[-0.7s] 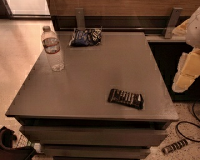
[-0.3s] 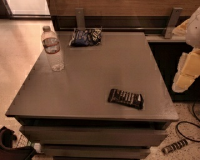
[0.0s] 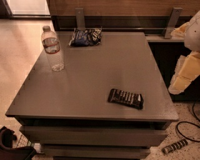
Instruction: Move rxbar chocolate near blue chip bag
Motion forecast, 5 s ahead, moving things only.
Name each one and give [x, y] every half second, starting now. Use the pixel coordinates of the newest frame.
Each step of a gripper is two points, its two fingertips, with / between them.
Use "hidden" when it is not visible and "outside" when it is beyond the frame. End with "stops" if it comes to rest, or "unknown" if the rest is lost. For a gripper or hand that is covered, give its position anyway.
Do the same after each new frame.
black rxbar chocolate bar: [126, 99] [126, 99] [126, 99] [126, 99] [126, 99] [126, 99] [126, 99] [126, 99] [126, 98] [127, 97] [128, 92]
white robot gripper with yellow fingers: [171, 34]/[172, 92] [161, 60]/[156, 111] [157, 75]/[148, 120] [154, 80]/[144, 123] [147, 78]/[137, 119] [143, 78]/[133, 118] [139, 79]/[129, 117] [132, 82]/[126, 115] [127, 87]/[124, 107] [126, 89]/[123, 101] [127, 84]/[124, 95]

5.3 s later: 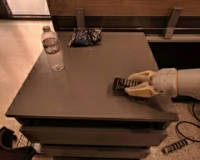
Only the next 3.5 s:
black rxbar chocolate bar: [130, 87] [134, 61] [132, 38] [124, 34] [116, 34] [110, 37] [109, 39] [108, 38]
white robot gripper with yellow fingers: [129, 78]/[126, 90] [134, 54]/[130, 64] [133, 31]/[128, 40] [126, 28]/[120, 34] [118, 28]/[112, 34] [112, 32]/[106, 37] [110, 34]/[105, 39] [110, 33]/[104, 38]

